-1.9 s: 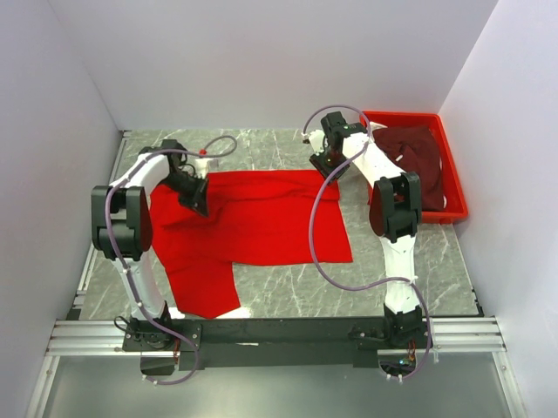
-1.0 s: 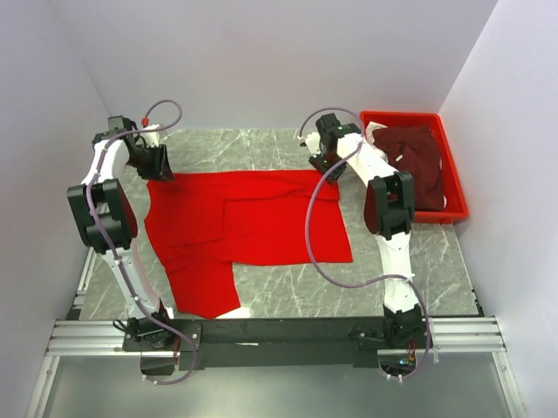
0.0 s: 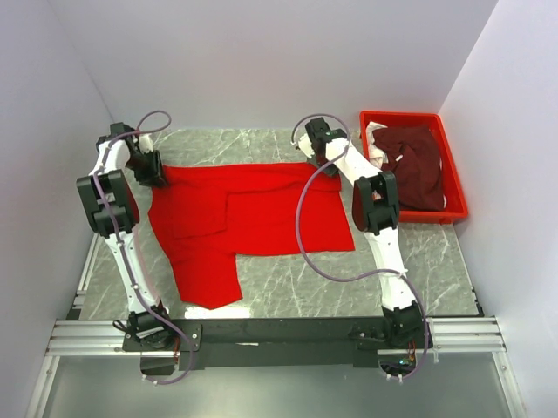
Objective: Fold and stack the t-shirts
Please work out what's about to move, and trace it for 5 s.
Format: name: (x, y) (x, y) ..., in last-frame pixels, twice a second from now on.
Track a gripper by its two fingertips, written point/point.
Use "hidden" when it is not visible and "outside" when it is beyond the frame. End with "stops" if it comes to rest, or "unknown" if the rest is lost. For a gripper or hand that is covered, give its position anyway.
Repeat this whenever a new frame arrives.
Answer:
red t-shirt: (242, 223) (242, 221) (242, 221) (242, 221) (242, 221) (241, 221) (241, 221) (241, 220) (241, 218) (245, 211) (246, 203)
robot's left gripper: (161, 187)/(168, 184) (148, 176)/(167, 177) (177, 268)/(185, 283) (178, 268)/(186, 284) (184, 277)/(188, 297) (194, 286)/(196, 305) (194, 294)/(198, 310) (193, 292)/(196, 305) (196, 295)/(196, 295) (188, 254)/(188, 254) (178, 204)/(178, 204)
robot's right gripper: (334, 174)/(336, 171) (329, 170)/(343, 149) (345, 254)/(350, 239) (343, 258)/(346, 247) (346, 250)/(346, 250) (345, 244)/(345, 244) (344, 242)/(344, 242) (344, 242)/(344, 242) (344, 241)/(344, 241) (347, 239)/(347, 239) (342, 212)/(342, 212)

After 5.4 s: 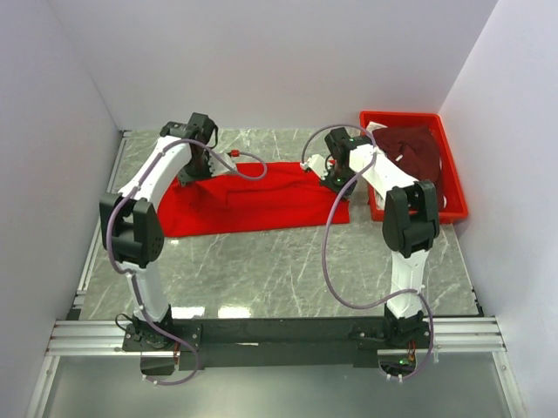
red t-shirt: (246, 197) (247, 195) (247, 193) (247, 192) (247, 192) (247, 193) (257, 215) (259, 219) stops
robot's left gripper: (184, 184)/(184, 184) (185, 173)/(185, 173) (183, 167)/(183, 167) (182, 165)/(184, 173) (167, 178)/(176, 184) (174, 220)/(182, 221) (179, 254)/(187, 255) (184, 204)/(194, 203) (202, 214)/(211, 211) (211, 218)/(214, 217) (233, 194)/(233, 194)
robot's right gripper: (343, 200)/(343, 200) (343, 196)/(343, 196) (341, 189)/(341, 189) (339, 189)/(343, 182) (337, 193)/(339, 190) (331, 207)/(333, 204) (345, 228)/(347, 226) (306, 179)/(308, 176) (288, 192)/(291, 189) (293, 190)/(296, 187) (297, 188)/(299, 185)

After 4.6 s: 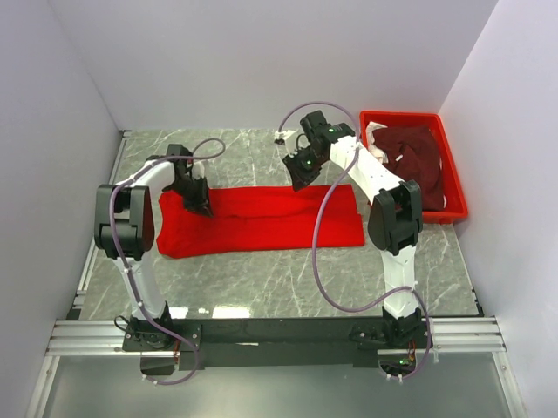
robot's left gripper: (213, 217)/(214, 216) (236, 192)/(237, 192) (207, 184)/(215, 183) (185, 176)/(194, 176) (191, 182)/(199, 182) (201, 184)/(202, 184) (206, 179)/(206, 179) (203, 222)/(203, 222) (193, 213)/(200, 218) (194, 236)/(196, 236) (190, 188)/(191, 188)
robot's right gripper: (294, 189)/(296, 187) (297, 188)/(299, 185) (280, 178)/(284, 174) (259, 188)/(263, 185) (278, 187)/(282, 184) (284, 186)/(288, 184) (286, 190)/(290, 187) (290, 194)/(294, 191) (313, 190)/(316, 188) (339, 197)/(341, 194) (333, 247)/(334, 244)

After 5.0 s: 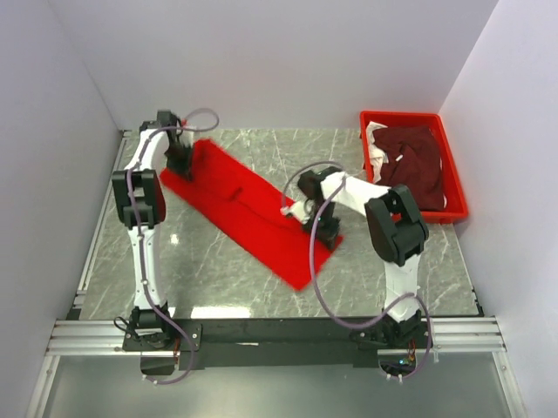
red t-shirt: (252, 212) (244, 209) (244, 209) (256, 233) (254, 222) (251, 218) stops
robot's left gripper: (190, 179)/(191, 180) (185, 144)/(192, 145) (191, 167)/(198, 166) (207, 190)/(213, 190) (230, 176)/(235, 176) (222, 161)/(232, 161) (218, 187)/(225, 187) (235, 214)/(241, 212) (226, 185)/(240, 185) (199, 162)/(215, 187) (216, 283)/(210, 307)
robot's right gripper: (329, 251)/(330, 249) (310, 224)/(312, 222) (297, 235)/(298, 233) (300, 267)/(301, 267) (293, 255)/(294, 254) (288, 182)/(290, 180) (278, 201)/(279, 199) (284, 202)/(285, 201) (282, 191)/(288, 184) (272, 178)/(284, 148) (289, 304)/(284, 284)

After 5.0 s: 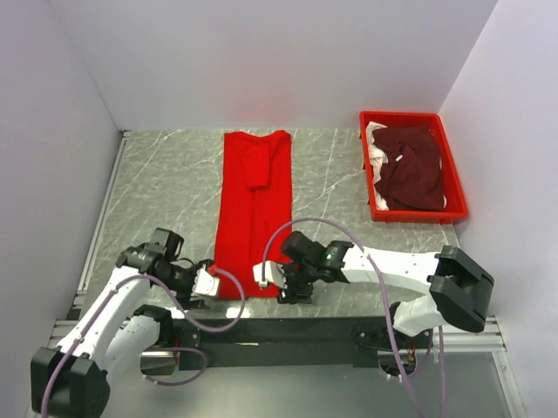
red t-shirt: (252, 217) (252, 217) (252, 217) (253, 216) (256, 203) (256, 195) (256, 191) stops
robot's left gripper: (216, 283)/(210, 307) (217, 283)/(211, 301) (221, 287)/(218, 295) (223, 286)/(223, 286) (226, 260)/(226, 260) (228, 213)/(228, 213) (228, 199)/(228, 199) (229, 195)/(229, 195) (210, 183)/(218, 201) (220, 231)/(221, 252) (226, 234)/(224, 250)
robot's right gripper: (289, 304)/(284, 284) (280, 302)/(276, 286) (275, 294)/(273, 287) (276, 295)/(276, 295) (280, 251)/(280, 251) (280, 213)/(280, 213) (277, 199)/(277, 199) (280, 196)/(280, 195) (288, 193)/(288, 178) (288, 246)/(286, 235) (286, 240)/(285, 231)

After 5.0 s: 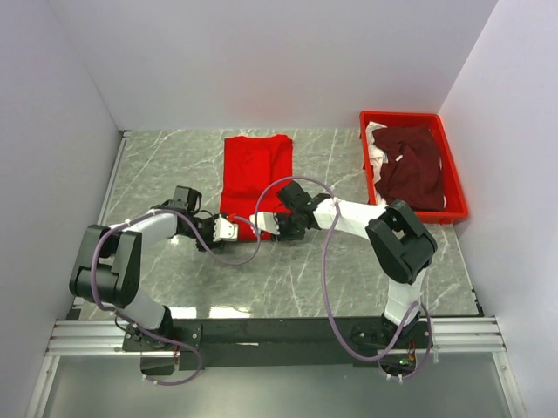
red t-shirt: (257, 189) (257, 187) (257, 182) (257, 215) (260, 240) (260, 235) (263, 228) (261, 222) (257, 218) stops
robot's left gripper: (226, 234)/(225, 248) (226, 232)/(226, 232) (223, 217)/(223, 217) (216, 261)/(216, 261) (223, 230)/(223, 230) (227, 208)/(227, 208) (232, 197)/(232, 197) (229, 196)/(229, 196) (217, 188)/(221, 193) (236, 186)/(243, 183) (231, 196)/(237, 185)
robot's right gripper: (286, 239)/(285, 231) (286, 232)/(286, 232) (287, 212)/(287, 212) (293, 255)/(293, 255) (296, 235)/(296, 235) (296, 215)/(296, 215) (297, 205)/(297, 205) (293, 197)/(293, 195) (289, 181)/(294, 173) (265, 177)/(269, 177) (272, 189)/(276, 191)

